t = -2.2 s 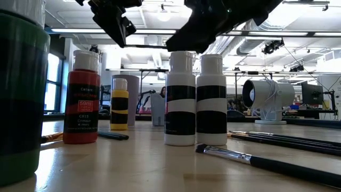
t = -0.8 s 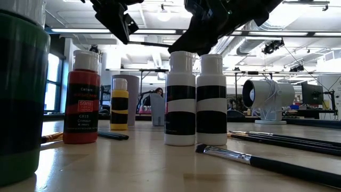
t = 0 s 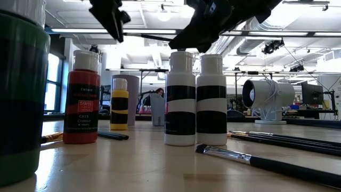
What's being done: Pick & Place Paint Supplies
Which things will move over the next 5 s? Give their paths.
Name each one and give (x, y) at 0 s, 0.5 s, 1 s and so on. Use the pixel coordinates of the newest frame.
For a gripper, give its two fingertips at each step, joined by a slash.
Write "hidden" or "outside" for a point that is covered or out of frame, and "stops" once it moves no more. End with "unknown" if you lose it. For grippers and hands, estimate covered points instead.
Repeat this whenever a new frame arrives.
thin black paintbrush: (150, 37) (157, 28) (156, 22) hidden hidden hidden hidden hidden hidden hidden hidden
robot's left gripper: (121, 41)/(117, 39) (124, 30)/(122, 28) (112, 30)/(112, 29) (114, 19)/(114, 18) (114, 3)/(113, 3) outside outside outside outside outside outside
robot's right gripper: (170, 45)/(170, 45) (176, 38)/(176, 38) (174, 33)/(174, 33) (166, 8)/(166, 8) outside (156, 1)/(156, 1) stops

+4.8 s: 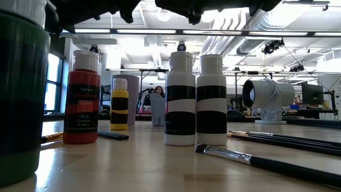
thin black paintbrush: hidden hidden hidden hidden hidden hidden (148, 11) (136, 44) (130, 58) (124, 73) (121, 82)
robot's left gripper: outside outside outside outside outside outside outside (135, 34)/(135, 33) (129, 49)/(129, 48) (125, 59)/(125, 59) (125, 66)/(127, 65)
robot's right gripper: (156, 2)/(157, 2) (157, 7)/(157, 7) (157, 3)/(157, 4) (157, 3)/(157, 4) (157, 4)/(157, 4) outside/(160, 2) (182, 10)/(183, 13) (184, 15)/(185, 18) stops

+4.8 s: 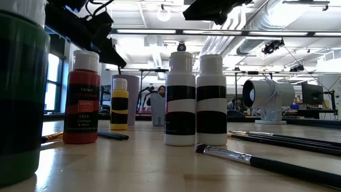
robot's left gripper: (125, 65)/(126, 65) (131, 54)/(134, 52) (132, 29)/(132, 27) (131, 31)/(131, 31) (130, 33)/(130, 33) (130, 35)/(130, 35) (130, 35)/(130, 34) (130, 35)/(130, 34) (127, 28)/(127, 27) (124, 25)/(123, 24) (122, 30)/(122, 30)
robot's right gripper: (184, 15)/(184, 18) (184, 15)/(184, 18) (184, 15)/(185, 18) (184, 15)/(185, 18) (184, 16)/(185, 18) (184, 16)/(185, 18) (181, 6)/(181, 10) (189, 14)/(189, 17) (207, 31)/(209, 33) (216, 58)/(219, 62) (227, 66)/(230, 70)

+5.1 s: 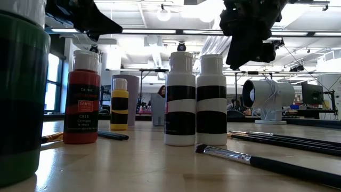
long black paintbrush: (293, 138) (293, 138) (293, 138) (293, 138) (293, 138) (293, 138) (293, 138) (293, 138) (293, 138) (292, 137) (263, 93)
robot's left gripper: (122, 30)/(122, 30) (122, 30)/(122, 30) (122, 31)/(122, 31) (120, 35)/(120, 35) (119, 39)/(118, 39) stops
robot's right gripper: (228, 65)/(231, 69) (228, 60)/(228, 61) (227, 63)/(227, 63) (237, 86)/(237, 86) (245, 103)/(248, 106) (242, 104)/(246, 106) (242, 115)/(246, 117) (239, 117)/(243, 118) (247, 136)/(250, 136) (247, 133)/(247, 133) (227, 83)/(227, 83)

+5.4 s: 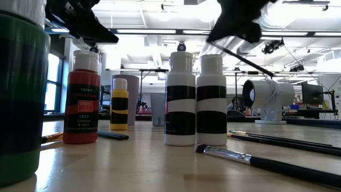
long black paintbrush: (239, 58) (201, 31) (188, 22) (182, 18) (180, 19) (182, 19) (182, 16) (182, 17) (180, 21) (164, 33) (141, 41)
robot's left gripper: (118, 40)/(118, 40) (119, 38)/(118, 38) (135, 12)/(134, 10) (153, 8)/outside (176, 11)/(176, 1) (180, 5)/outside (179, 2)/(179, 1) (179, 2)/(179, 1) (179, 8)/(179, 7) (164, 23)/(164, 22) (139, 27)/(139, 27)
robot's right gripper: (207, 39)/(207, 39) (183, 7)/(183, 7) outside outside outside outside outside outside outside outside outside

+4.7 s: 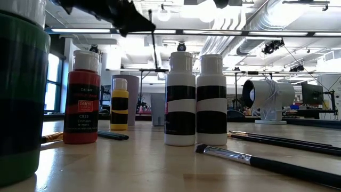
long black paintbrush: (153, 39) (133, 42) (122, 53) (123, 74) (124, 85) hidden hidden hidden hidden hidden hidden
robot's left gripper: (154, 29)/(154, 29) (130, 28)/(130, 28) (125, 46)/(125, 46) (125, 65)/(126, 65) (129, 74)/(129, 73) (130, 68)/(133, 65) (133, 44)/(134, 41) (128, 53)/(128, 53) (126, 56)/(126, 56) (117, 35)/(117, 34) (100, 32)/(100, 32)
robot's right gripper: outside outside outside outside outside/(188, 0) outside/(188, 0) outside/(188, 2) outside/(188, 2) outside/(189, 2) (191, 3)/(191, 7) (206, 34)/(208, 36)

